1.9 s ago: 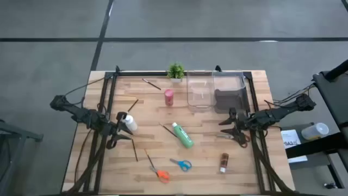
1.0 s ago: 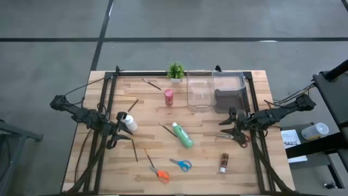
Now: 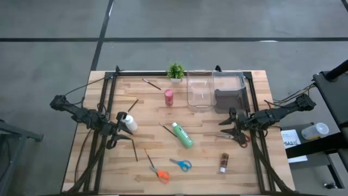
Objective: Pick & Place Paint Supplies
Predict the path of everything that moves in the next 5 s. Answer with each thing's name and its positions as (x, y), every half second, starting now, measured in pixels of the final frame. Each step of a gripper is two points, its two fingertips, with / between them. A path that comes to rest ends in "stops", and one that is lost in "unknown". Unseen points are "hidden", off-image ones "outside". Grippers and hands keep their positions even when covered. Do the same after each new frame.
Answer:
robot's right gripper: (221, 131)/(219, 125) (221, 131)/(219, 125) (221, 131)/(219, 125) (221, 131)/(219, 125) (221, 131)/(219, 125) (221, 131)/(219, 125) (220, 131)/(219, 125) (222, 127)/(220, 122) (217, 125)/(218, 120) (219, 132)/(223, 128) (226, 142)/(232, 140)

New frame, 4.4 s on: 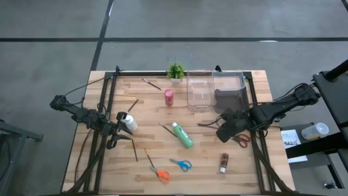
robot's right gripper: (219, 130)/(223, 126) (224, 140)/(229, 137) (231, 151)/(237, 150) (223, 159)/(234, 158) (223, 157)/(235, 157) (221, 156)/(233, 156) (221, 157)/(231, 157) (223, 158)/(229, 157) (224, 157)/(229, 157) (225, 149)/(229, 148) (232, 127)/(237, 127)

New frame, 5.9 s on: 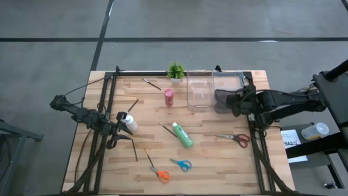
brown paint bottle: hidden hidden hidden hidden (239, 95) (238, 83) (237, 75) (235, 76) (233, 77) (232, 79) (230, 82)
robot's right gripper: (234, 97)/(239, 97) (233, 97)/(238, 96) (233, 96)/(238, 96) (236, 92)/(241, 92) (237, 85)/(241, 85) (236, 75)/(241, 75) (236, 69)/(241, 70) (227, 68)/(231, 69) (229, 72)/(233, 72) (228, 75)/(233, 75) (226, 81)/(230, 80)

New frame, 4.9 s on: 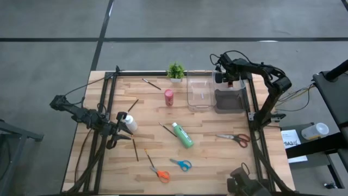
robot's right gripper: (227, 81)/(231, 80) (226, 80)/(230, 80) (225, 80)/(232, 79) (223, 72)/(231, 72) (215, 74)/(222, 71) (200, 87)/(207, 83) (186, 97)/(192, 92) (176, 103)/(182, 95) (167, 102)/(173, 94) (164, 100)/(171, 93) (166, 98)/(173, 91)

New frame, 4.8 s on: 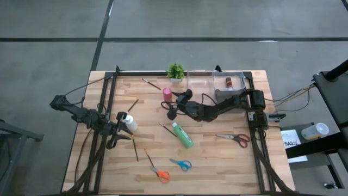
pink paint bottle: (167, 95) (167, 95) (167, 95) (168, 96) (168, 96) (168, 96) (168, 96) (178, 91) (199, 80) (221, 71) (230, 71)
robot's right gripper: (165, 100)/(172, 93) (166, 96)/(172, 89) (163, 95)/(168, 87) (161, 95)/(167, 87) (163, 94)/(167, 89) (163, 94)/(167, 89) (163, 94)/(167, 89) (170, 92)/(173, 87) (194, 80)/(199, 74) (218, 71)/(223, 65) (224, 68)/(229, 63)

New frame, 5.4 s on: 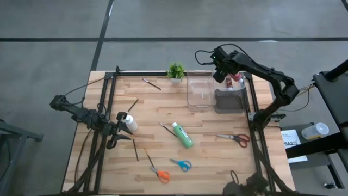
pink paint bottle: (233, 74) (231, 76) (229, 79) (227, 81) (226, 81) stops
robot's right gripper: (224, 70)/(228, 65) (222, 74)/(226, 69) (219, 77)/(222, 72) (218, 79)/(221, 74) (217, 80)/(221, 74) (217, 80)/(222, 73) (221, 73)/(227, 67) (222, 72)/(229, 65) (210, 83)/(214, 75) (195, 104)/(200, 96) (189, 120)/(195, 113)

